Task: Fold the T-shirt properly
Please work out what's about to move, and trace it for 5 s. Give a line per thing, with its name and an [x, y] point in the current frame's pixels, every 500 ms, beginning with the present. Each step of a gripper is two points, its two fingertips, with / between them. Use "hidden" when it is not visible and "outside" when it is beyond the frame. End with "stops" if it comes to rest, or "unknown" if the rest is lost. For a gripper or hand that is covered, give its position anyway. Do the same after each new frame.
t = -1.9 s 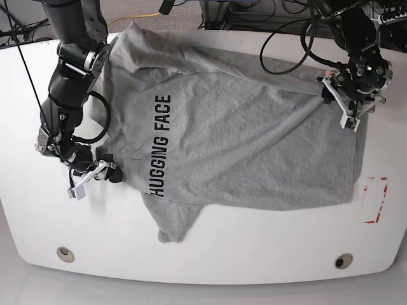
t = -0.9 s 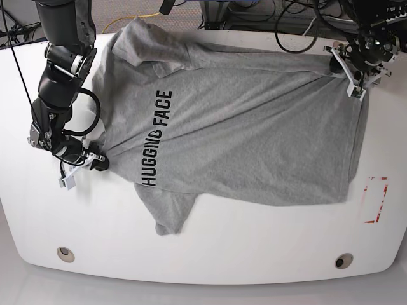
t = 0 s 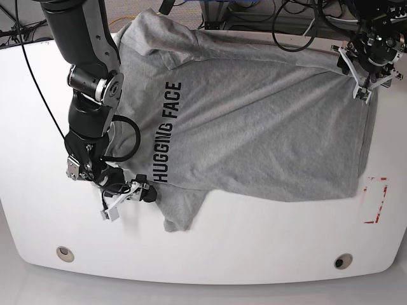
grey T-shirt: [231, 114] [235, 113] [235, 113] [235, 113] [235, 113] [235, 113] [231, 117] [215, 151] [207, 240] [230, 274] [220, 246]
robot's left gripper: [368, 84]/[348, 76] [398, 88]/[378, 84] outside/[384, 124] outside/[380, 168] [382, 161]/[355, 172] [359, 172]/[345, 175] [351, 178]/[350, 178] [359, 217]/[358, 217] [377, 299]/[376, 299] outside [379, 270]/[378, 270]
robot's right gripper: [149, 201]/[133, 198] [162, 199]/[148, 195] [165, 203]/[164, 202] [163, 206]/[162, 206] [163, 204]/[162, 203] [160, 201]/[159, 201] [153, 198]/[153, 198] [114, 235]/[113, 235] outside [72, 290]/[72, 290] [48, 296]/[47, 296]

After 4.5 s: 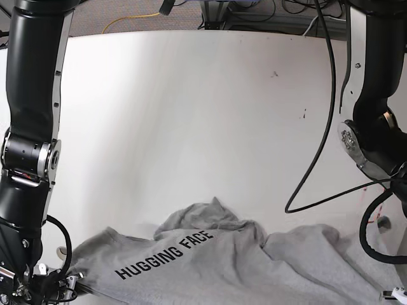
grey T-shirt: [230, 274] [220, 246] [207, 217] [201, 198] [205, 226] [220, 268] [237, 261] [222, 201] [223, 172] [222, 152] [222, 143]
robot's left gripper: outside [379, 270]/[378, 270] [363, 219]/[363, 219] [356, 200]/[355, 200] [366, 258]/[365, 258] outside outside [383, 197]/[382, 197] [363, 142]/[362, 142] [359, 114]/[358, 114] [369, 108]/[368, 108]
robot's right gripper: [72, 290]/[72, 290] [48, 296]/[47, 296] [59, 261]/[58, 261] [71, 243]/[71, 243] [78, 296]/[78, 296] outside outside [75, 253]/[75, 254] [88, 170]/[87, 170] [103, 121]/[103, 121] [117, 100]/[117, 100]

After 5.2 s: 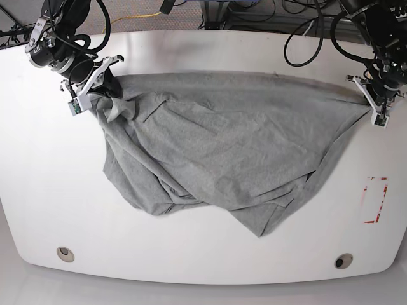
robot's left gripper: [373, 110]/[372, 110] [361, 101]/[360, 101] [349, 89]/[349, 88] [335, 91]/[326, 80] [359, 130]/[345, 121] [356, 133]/[341, 127] [347, 132]/[333, 127] [346, 129]/[333, 125] [350, 130]/[336, 127] [349, 148]/[323, 143] [340, 145]/[322, 142]
robot's right gripper: [117, 97]/[117, 97] [117, 91]/[116, 92] [126, 90]/[125, 90] [129, 89]/[128, 89] [133, 91]/[124, 95] [110, 101]/[95, 104] [101, 87]/[86, 88] [110, 94]/[97, 93] [104, 91]/[103, 91] stops

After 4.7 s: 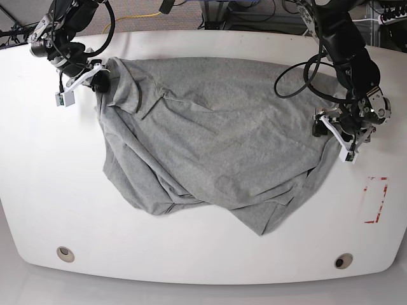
grey T-shirt: [223, 133] [219, 133] [214, 165] [206, 211] [206, 213] [211, 184] [216, 155] [216, 133] [215, 122] [213, 120] [212, 119]
robot's left gripper: [343, 144]/[318, 140] [331, 144]/[331, 144] [342, 181]/[341, 181] [349, 259]/[348, 259] outside [387, 274]/[386, 274] [351, 145]/[350, 145] [340, 99]/[339, 99] [358, 94]/[342, 91] [358, 162]/[333, 155] [328, 175]/[307, 170]
robot's right gripper: [103, 93]/[103, 93] [96, 94]/[95, 94] [65, 139]/[64, 139] [44, 217]/[43, 217] [31, 295]/[30, 295] [32, 271]/[31, 272] [60, 166]/[59, 167] [80, 96]/[79, 96] [80, 95]/[79, 95] [79, 99]/[78, 99] [81, 102]/[81, 102]

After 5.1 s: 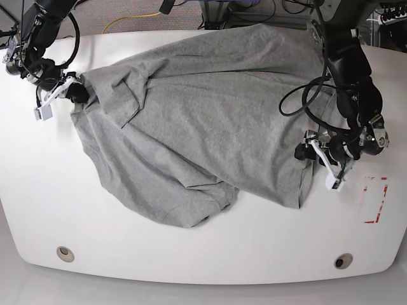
grey T-shirt: [212, 119] [212, 119] [212, 119] [212, 119] [212, 119] [213, 126] [220, 149] [231, 196] [225, 239] [198, 253] [185, 201]
robot's left gripper: [323, 170]/[302, 166] [322, 147]/[303, 139] [314, 137]/[295, 130] [308, 139]/[290, 132] [297, 133]/[296, 132] [311, 148]/[310, 148] [323, 198]/[323, 198] [362, 267]/[362, 266] outside outside [359, 193]/[358, 192]
robot's right gripper: [83, 103]/[82, 103] [85, 107]/[84, 107] [85, 107]/[85, 107] [85, 107]/[85, 107] [85, 106]/[85, 106] [83, 111]/[82, 111] [70, 145]/[69, 145] [51, 210]/[50, 210] [23, 298]/[22, 298] [13, 293]/[12, 294] [45, 189]/[45, 190]

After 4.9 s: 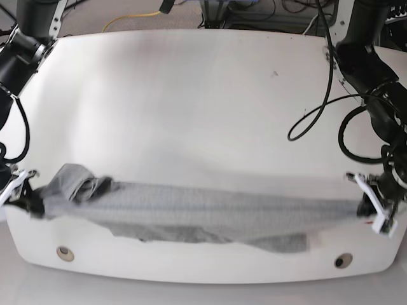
grey T-shirt: [184, 210] [190, 167] [191, 144] [189, 153] [192, 184] [164, 218] [89, 219] [63, 194] [68, 190] [70, 187] [76, 196]
robot's left gripper: [361, 223]/[361, 223] [346, 116]/[346, 116] [340, 85]/[340, 85] [344, 135]/[344, 135] [360, 208]/[360, 208] [398, 294]/[397, 293] outside [386, 280]/[386, 280] [308, 225]/[308, 225] [285, 220]/[284, 220] [375, 196]/[374, 196]
robot's right gripper: [35, 214]/[35, 214] [62, 121]/[62, 121] [65, 88]/[65, 88] [57, 120]/[56, 120] [42, 184]/[42, 184] [9, 263]/[8, 263] outside outside outside outside [55, 276]/[54, 276]

